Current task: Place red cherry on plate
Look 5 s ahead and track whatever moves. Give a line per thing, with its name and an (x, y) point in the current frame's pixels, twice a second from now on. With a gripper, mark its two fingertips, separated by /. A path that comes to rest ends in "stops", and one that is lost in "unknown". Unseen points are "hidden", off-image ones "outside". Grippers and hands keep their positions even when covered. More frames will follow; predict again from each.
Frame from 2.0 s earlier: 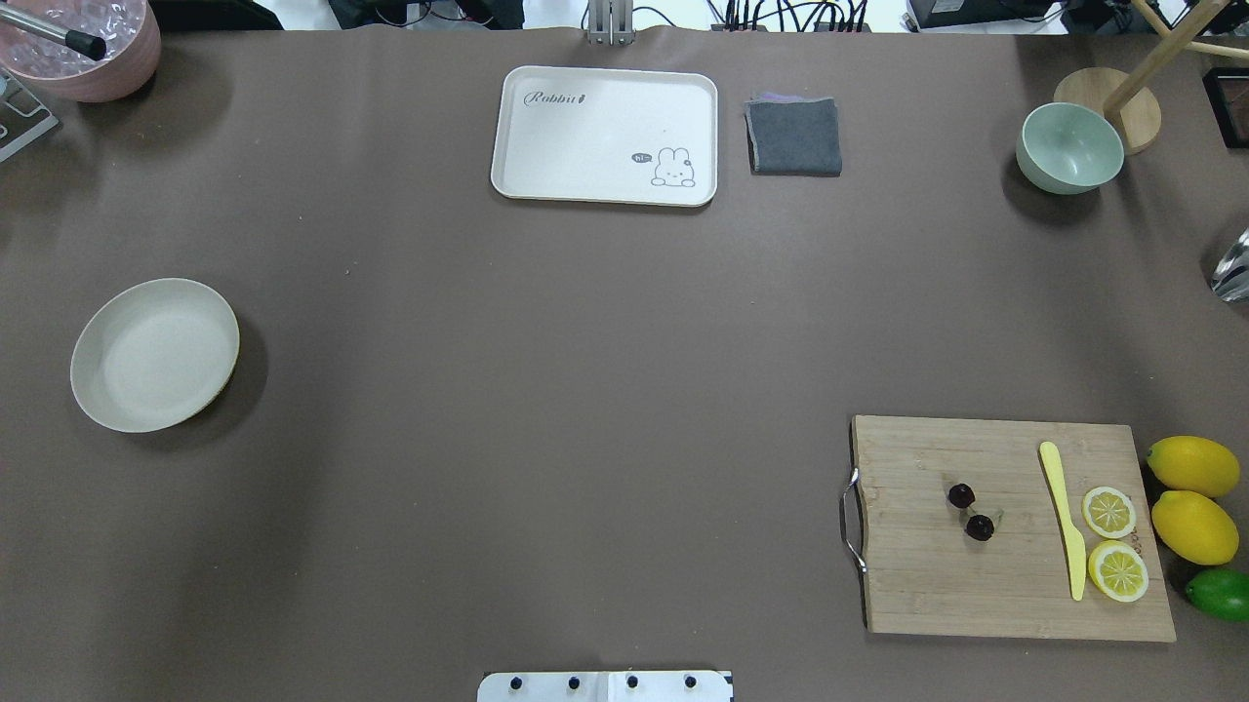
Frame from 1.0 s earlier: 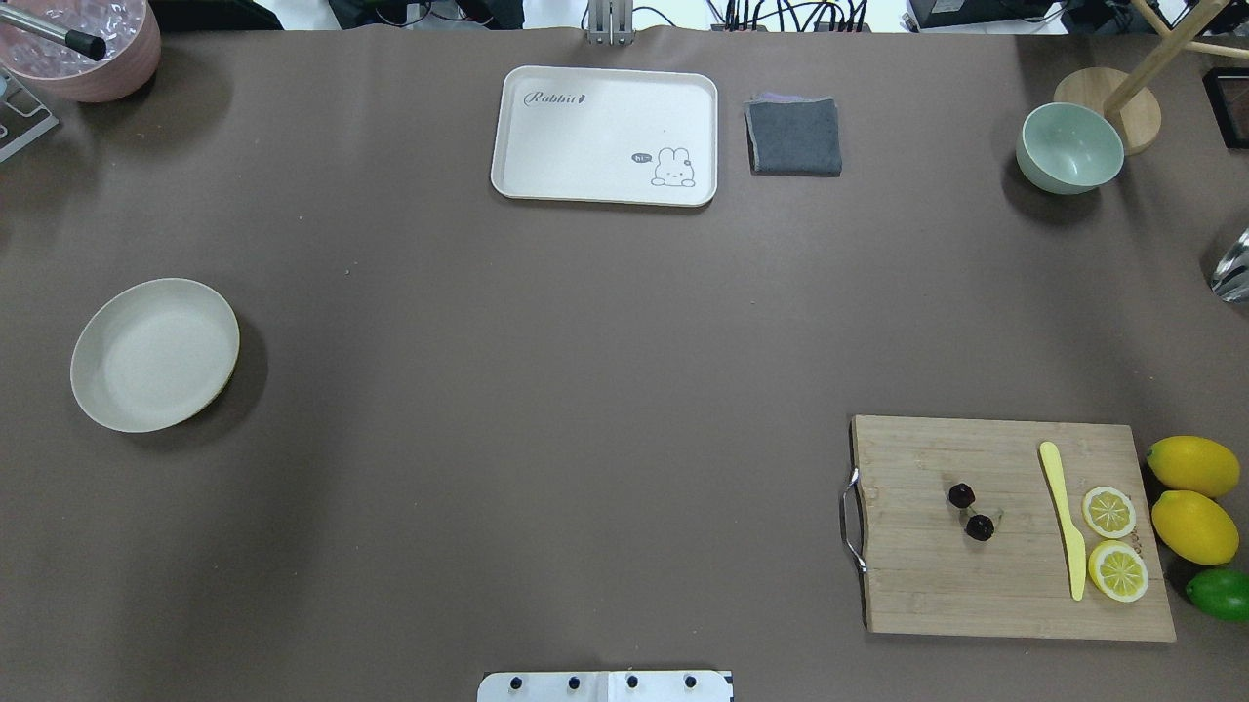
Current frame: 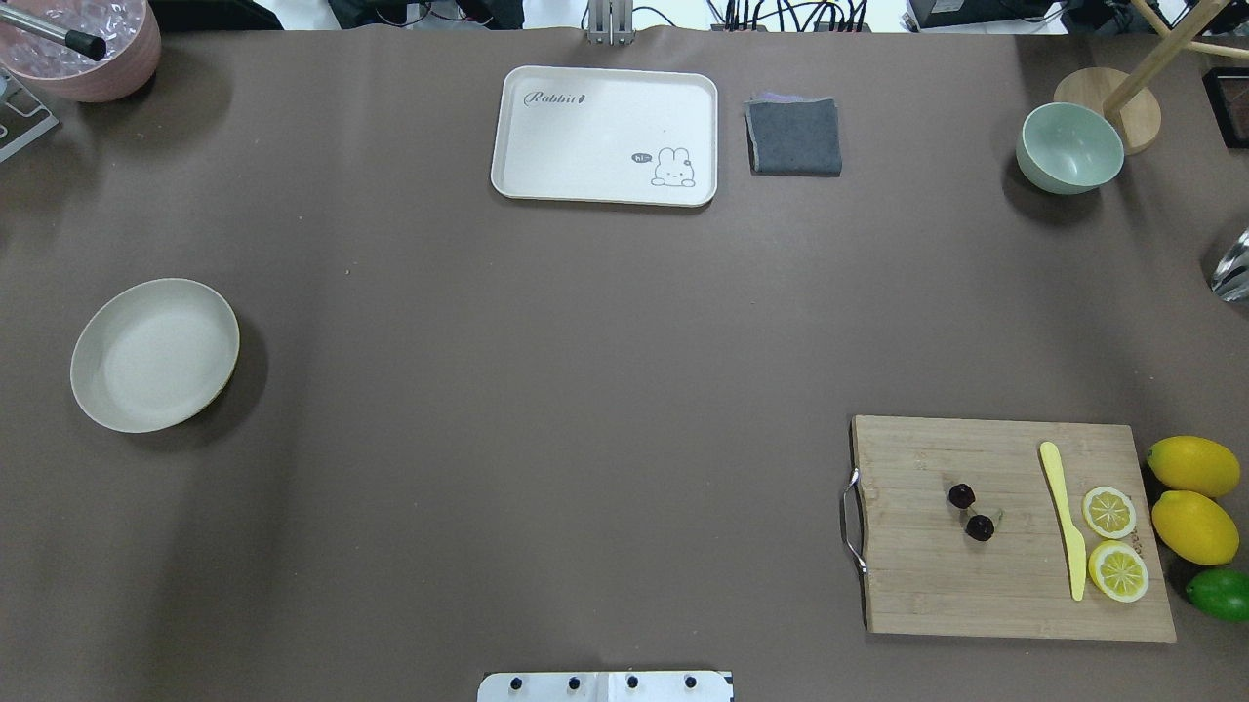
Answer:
robot's left gripper: outside outside outside outside/(19, 263) (14, 281)/(59, 281) (16, 294)/(58, 297) (53, 317)/(98, 322) (63, 324)/(106, 329) (68, 331)/(104, 338) (85, 339)/(89, 340) (96, 340)/(98, 340)

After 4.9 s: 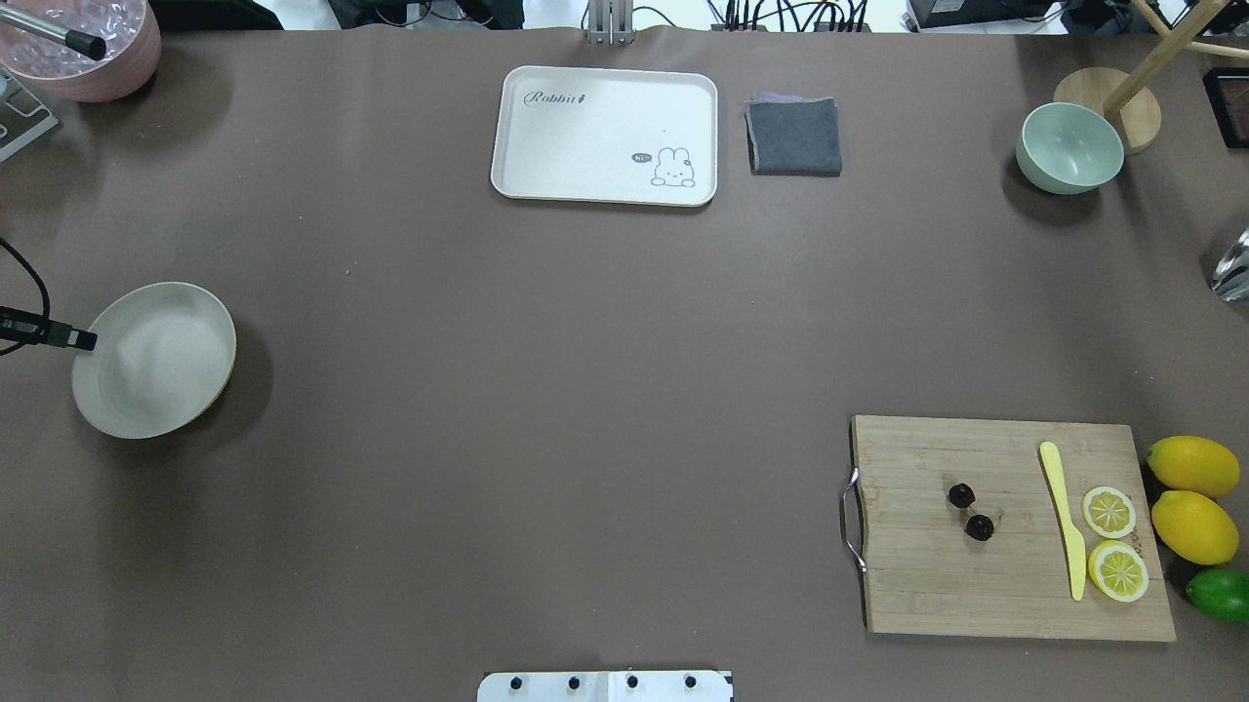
round cream plate: (154, 361) (201, 323) (288, 264) (406, 246) (500, 308) (571, 367) (606, 405) (615, 412) stops
robot's left gripper: (91, 340)/(93, 341) (127, 317)/(129, 317) (191, 254)/(193, 254) (316, 251)/(319, 250) (420, 305)/(423, 305) (481, 371)/(483, 371) (523, 406)/(525, 406) (529, 410)/(532, 409) (509, 408)/(542, 405) (457, 382)/(524, 373) (274, 350)/(339, 349)

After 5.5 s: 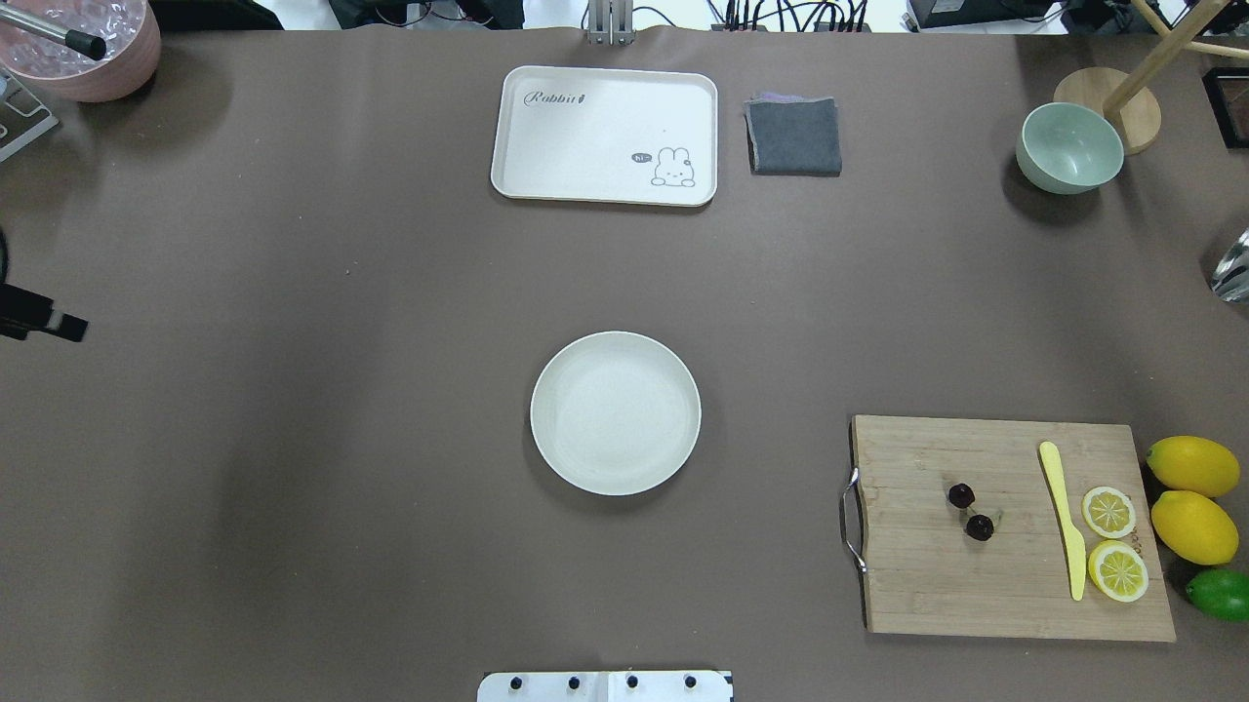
pair of dark red cherries: (972, 513) (972, 513) (972, 513) (972, 513) (972, 513) (972, 513) (972, 513) (972, 514) (972, 515) (976, 516) (989, 490)
robot's left gripper: (31, 330)/(84, 333) outside outside outside stops
robot's right gripper: outside outside outside (1067, 333)/(1157, 323) (1003, 417)/(1086, 407) (974, 463)/(1047, 453) (960, 482)/(1030, 473) (942, 504)/(1007, 497) (948, 515)/(982, 510) (970, 517)/(980, 516) (986, 489)/(994, 489)

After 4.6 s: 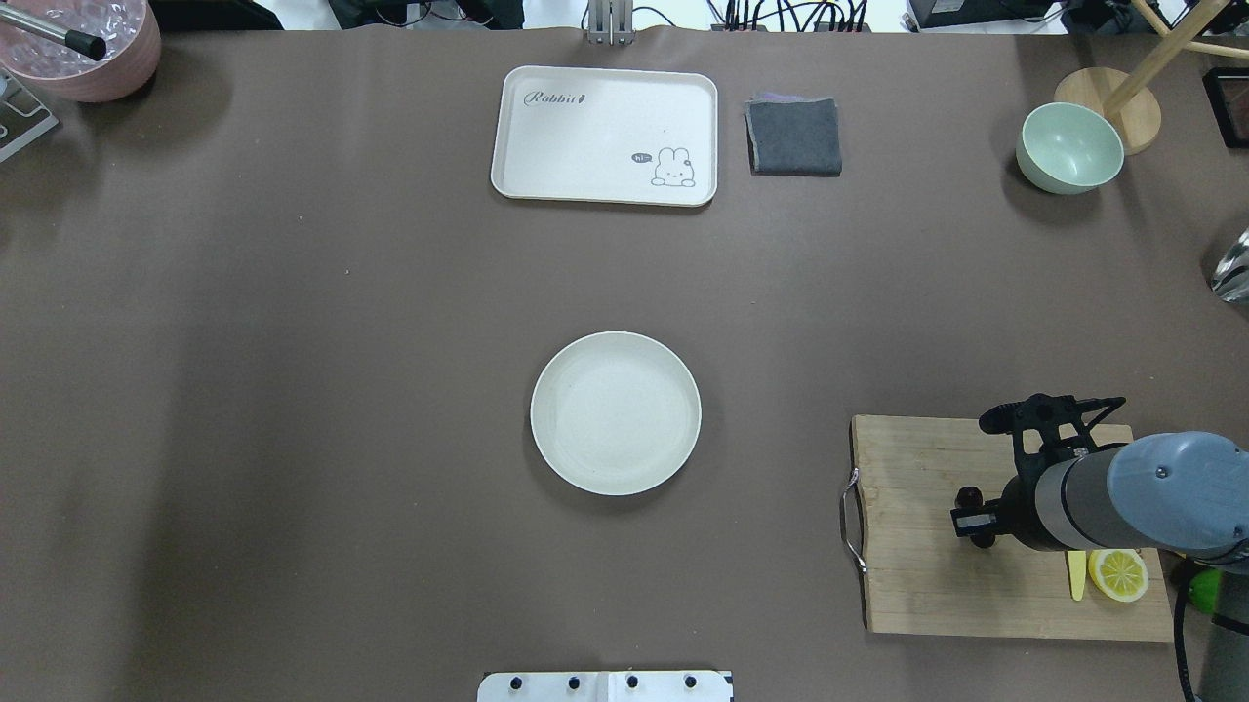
pair of dark red cherries: (978, 517) (989, 473) (972, 391) (889, 365) (755, 381) (670, 417) (648, 434) (625, 437) (617, 433) (623, 449) (623, 449)
robot's right gripper: (972, 517)/(980, 515) (998, 474)/(1006, 474) (973, 388)/(983, 389) (890, 354)/(900, 355) (748, 371)/(759, 370) (660, 416)/(670, 415) (646, 430)/(655, 430) (625, 437)/(633, 437) (616, 428)/(625, 429) (595, 419)/(650, 425) (601, 391)/(678, 400)

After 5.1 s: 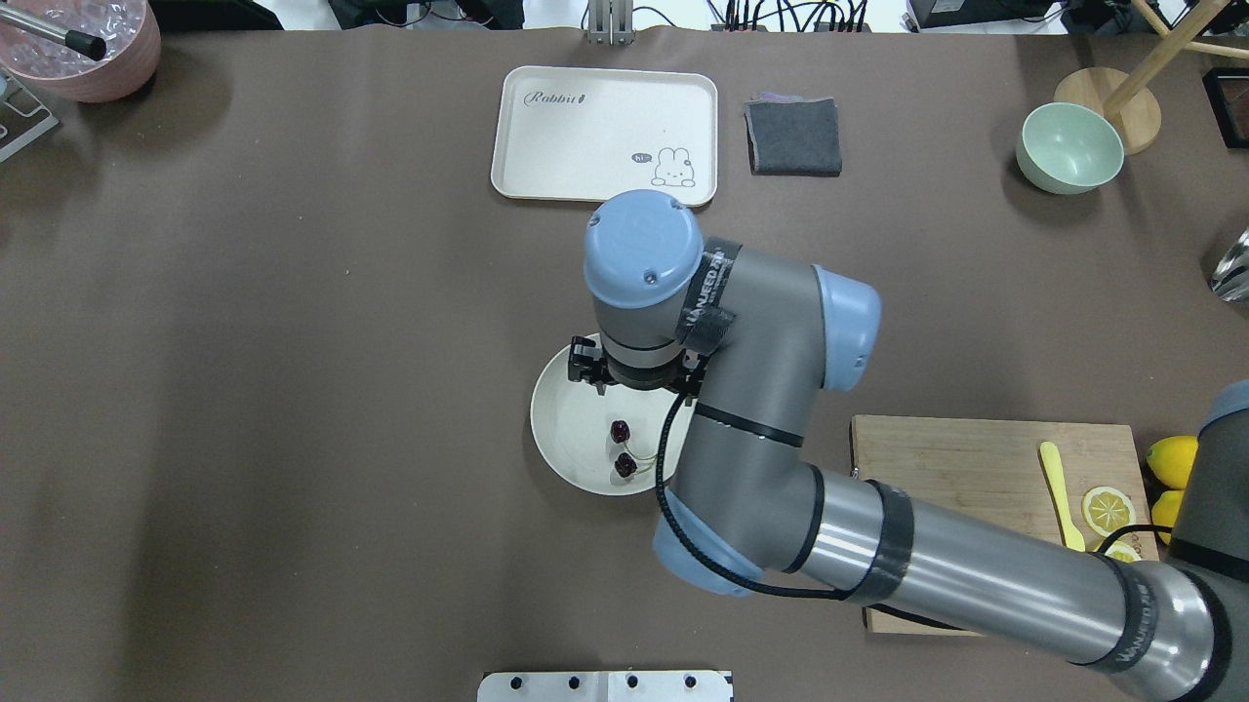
robot's right gripper: (613, 386)/(692, 395) (810, 329)/(900, 328) (1015, 288)/(1109, 277) (1219, 286)/outside outside outside outside outside outside outside outside

